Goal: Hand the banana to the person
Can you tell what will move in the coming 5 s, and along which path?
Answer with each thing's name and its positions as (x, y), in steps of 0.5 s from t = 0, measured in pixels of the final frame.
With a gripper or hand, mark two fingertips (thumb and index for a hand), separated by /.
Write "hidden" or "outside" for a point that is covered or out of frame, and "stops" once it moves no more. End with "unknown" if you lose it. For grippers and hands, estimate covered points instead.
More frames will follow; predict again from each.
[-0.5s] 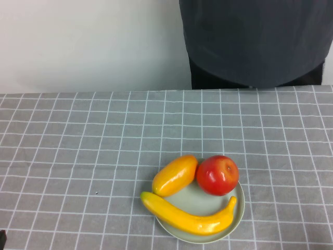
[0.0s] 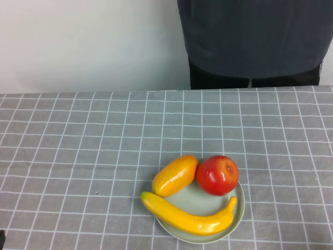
yellow banana: (189, 219) (189, 219) (189, 219) (189, 219) (189, 219) (189, 219) (189, 219) (189, 219) (189, 219) (189, 219) (195, 215)
robot's left gripper: outside outside (0, 234)/(0, 234) outside outside (74, 213)/(74, 213) (131, 228)/(131, 228) (182, 219)/(181, 222) (198, 204)/(188, 230) (195, 208)/(187, 230) (195, 210)/(191, 224)

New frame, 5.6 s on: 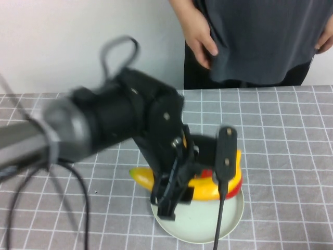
yellow banana: (189, 185) (196, 122) (201, 72) (197, 76) (194, 77) (191, 79) (188, 81) (178, 75) (173, 74) stops
red apple: (221, 180) (221, 190) (221, 196) (225, 185) (225, 190) (225, 191) (225, 192) (224, 193) stops
human hand on the left: (215, 53)/(209, 68) (175, 92)/(191, 119) (145, 120)/(181, 154) (155, 106)/(196, 124) (154, 99)/(192, 114) (147, 94)/(184, 112) (140, 89)/(176, 109) (158, 80)/(164, 103) (160, 82)/(160, 100) stops
human hand on the right: (317, 47)/(318, 53) (323, 49)/(323, 58) (328, 50)/(326, 61) (326, 48)/(323, 61) (325, 46)/(322, 59) (322, 50)/(320, 62) (319, 53)/(318, 64) (316, 57)/(318, 67) stops
robot's left gripper: (191, 186)/(188, 202) (200, 93)/(198, 113) (210, 77)/(209, 95) (208, 77)/(210, 94) (201, 74)/(206, 107) (165, 60)/(178, 92) (59, 147)/(59, 148) (20, 189)/(21, 190) outside outside (1, 237)/(1, 237)

